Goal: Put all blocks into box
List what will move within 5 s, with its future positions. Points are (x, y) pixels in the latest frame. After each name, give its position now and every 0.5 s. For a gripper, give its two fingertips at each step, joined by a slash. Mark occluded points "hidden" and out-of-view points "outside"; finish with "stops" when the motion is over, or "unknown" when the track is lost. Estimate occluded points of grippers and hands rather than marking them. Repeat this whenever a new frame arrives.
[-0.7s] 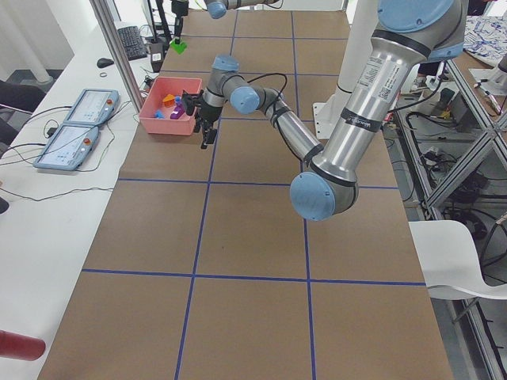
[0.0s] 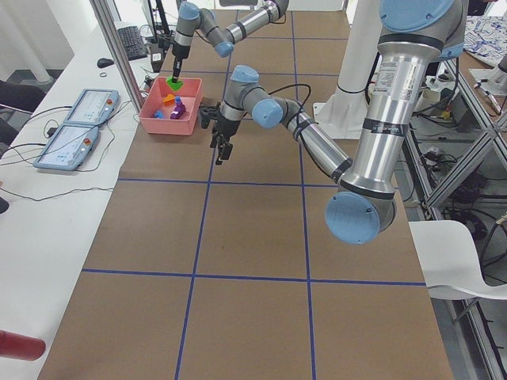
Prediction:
green block: (174, 84) (170, 105) (168, 115) stops
robot's left gripper: (217, 164)/(213, 149) (219, 167)/(215, 151) (219, 174)/(215, 158) (215, 175)/(213, 160) (207, 181)/(209, 165) (208, 189)/(212, 173) (210, 216)/(217, 195) (218, 250)/(227, 225) (212, 268)/(223, 242) stops
robot's right gripper: (175, 83)/(175, 80) (170, 81)/(171, 74) (167, 53)/(169, 46) (186, 30)/(186, 25) (212, 23)/(212, 18) (229, 22)/(228, 17) (232, 19)/(231, 14) (236, 13)/(236, 8) (243, 7)/(244, 1) (251, 6)/(250, 0) (256, 7)/(254, 1)

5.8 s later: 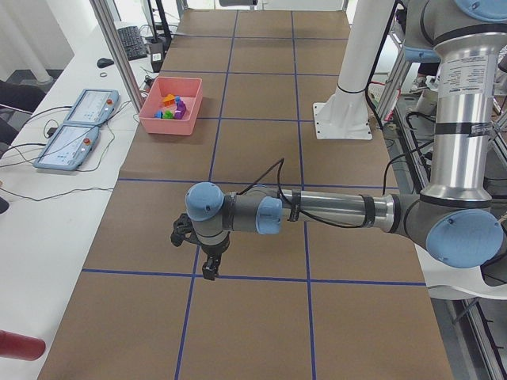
robot's right gripper: (255, 5)/(254, 0) (254, 3)/outside outside stops

